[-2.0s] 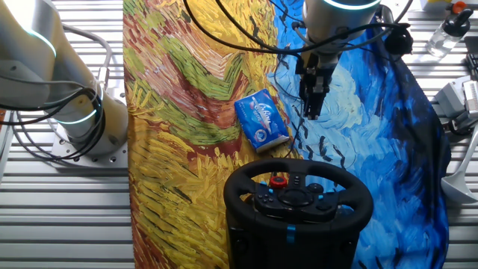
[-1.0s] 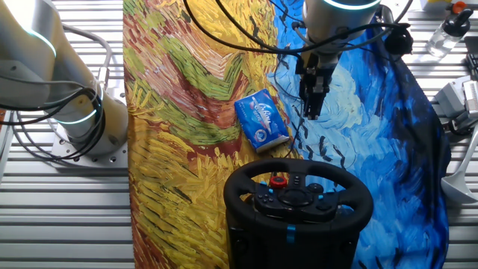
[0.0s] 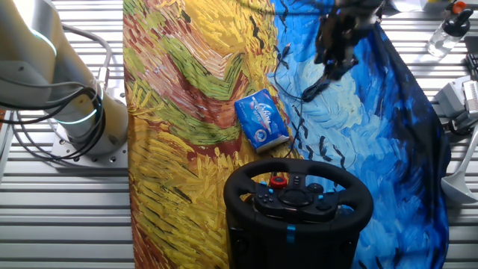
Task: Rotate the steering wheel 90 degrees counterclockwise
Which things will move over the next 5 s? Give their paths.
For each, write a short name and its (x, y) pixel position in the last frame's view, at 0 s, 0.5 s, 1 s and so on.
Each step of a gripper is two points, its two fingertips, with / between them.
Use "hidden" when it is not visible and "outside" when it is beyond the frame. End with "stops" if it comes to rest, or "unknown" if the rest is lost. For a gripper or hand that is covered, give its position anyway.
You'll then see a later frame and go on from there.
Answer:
gripper: (319, 60)/(327, 78) (324, 65)/(325, 66) (325, 66)/(325, 66) (319, 76)/(319, 76) (329, 53)/(329, 53) stops

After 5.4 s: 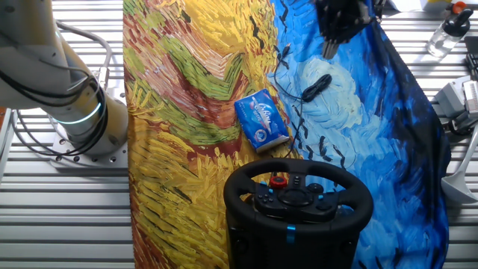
gripper: (327, 58)/(327, 58) (315, 89)/(315, 89) (308, 122)/(308, 122) (298, 135)/(298, 135) stops

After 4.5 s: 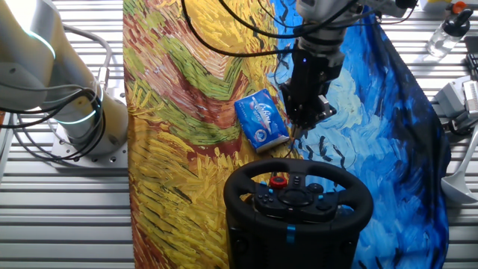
gripper: (298, 135)/(298, 135) (297, 135)/(297, 135) (297, 135)/(297, 135) (297, 136)/(297, 136) (293, 144)/(293, 144) (294, 173)/(295, 173) (284, 193)/(300, 203) (285, 194)/(310, 210) (292, 206)/(310, 217) (299, 216)/(318, 227) (310, 218)/(329, 229)

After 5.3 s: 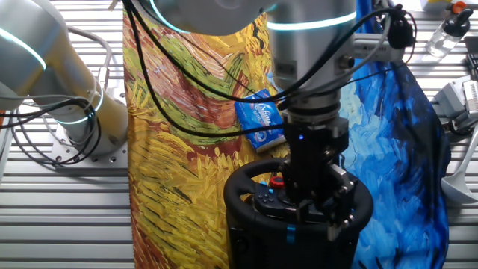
gripper: (309, 220)/(328, 230) (307, 219)/(335, 234) (311, 226)/(333, 238) (316, 229)/(334, 239) (318, 230)/(334, 238) (319, 229)/(335, 237) (320, 229)/(336, 236) (322, 226)/(339, 234) (324, 224)/(341, 231) stops

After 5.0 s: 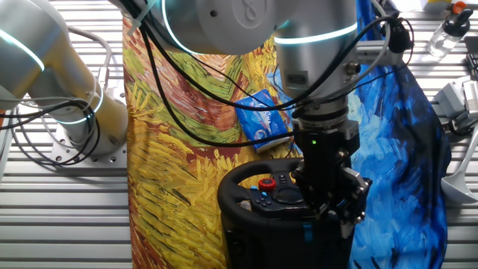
gripper: (327, 223)/(342, 229) (329, 222)/(345, 227) (330, 221)/(346, 227) (333, 217)/(348, 222) (333, 215)/(348, 220) (334, 214)/(348, 219) (335, 213)/(349, 217) (335, 211)/(350, 215) (336, 210)/(350, 214) (337, 209)/(351, 213) (337, 206)/(352, 210)

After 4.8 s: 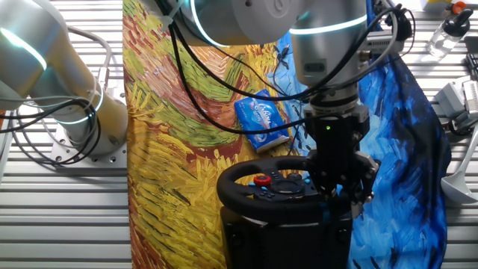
gripper: (337, 208)/(351, 211) (337, 206)/(351, 209) (337, 206)/(352, 210) (338, 209)/(352, 213) (337, 217)/(351, 221) (339, 220)/(354, 224) (340, 220)/(355, 224) (341, 221)/(356, 224) (343, 221)/(353, 224) (342, 222)/(351, 224) (336, 219)/(361, 227)

